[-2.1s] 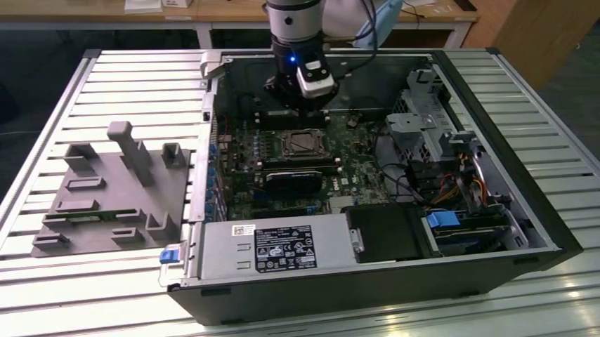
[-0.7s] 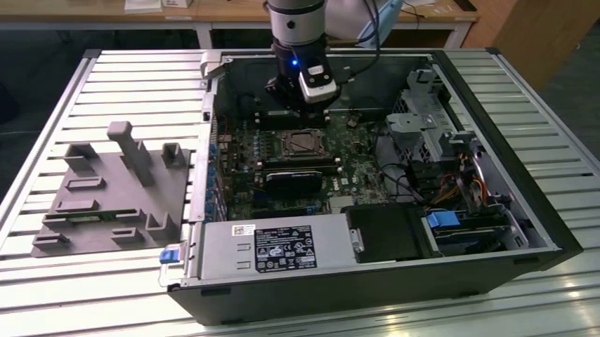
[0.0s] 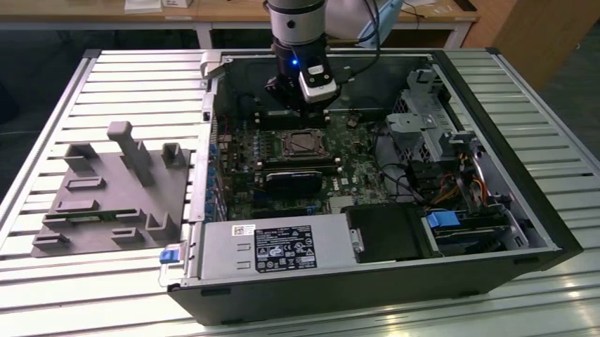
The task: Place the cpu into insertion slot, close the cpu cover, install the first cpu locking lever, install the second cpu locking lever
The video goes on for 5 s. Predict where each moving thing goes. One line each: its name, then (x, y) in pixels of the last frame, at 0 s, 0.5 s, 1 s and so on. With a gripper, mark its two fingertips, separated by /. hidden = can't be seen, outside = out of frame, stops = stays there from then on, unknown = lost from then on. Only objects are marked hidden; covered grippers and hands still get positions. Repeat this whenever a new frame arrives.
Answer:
gripper: (307, 125)/(307, 125) (307, 125)/(307, 125) (307, 125)/(307, 125) (307, 125)/(307, 125) (308, 128)/(308, 128) (309, 132)/(309, 132) (309, 136)/(309, 136) (310, 140)/(310, 140) (309, 143)/(309, 143) stops

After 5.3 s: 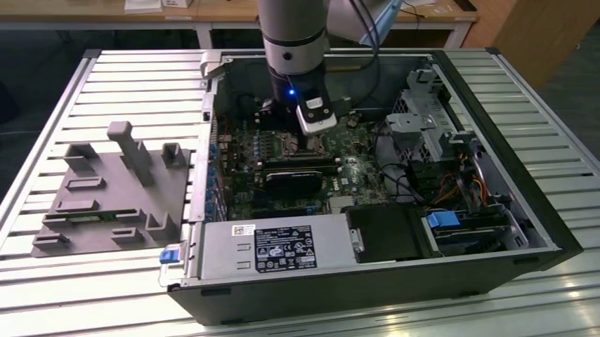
gripper: (304, 146)/(304, 146) (302, 147)/(302, 147) (299, 149)/(299, 149) (298, 150)/(298, 150) (298, 150)/(298, 150) (298, 149)/(298, 149) (298, 152)/(298, 152) (297, 152)/(297, 152) (295, 153)/(295, 153) stops

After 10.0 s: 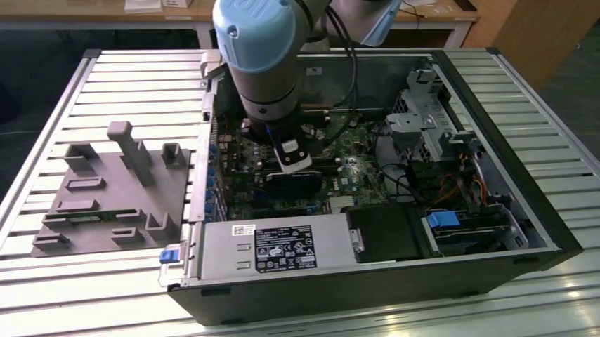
gripper: (283, 152)/(283, 152) (284, 147)/(283, 147) (284, 141)/(284, 141) (284, 139)/(284, 139) (285, 139)/(284, 139) (287, 142)/(287, 142) (292, 142)/(292, 142) (298, 143)/(297, 143) (300, 145)/(300, 145) (300, 148)/(299, 148) (299, 150)/(298, 150)

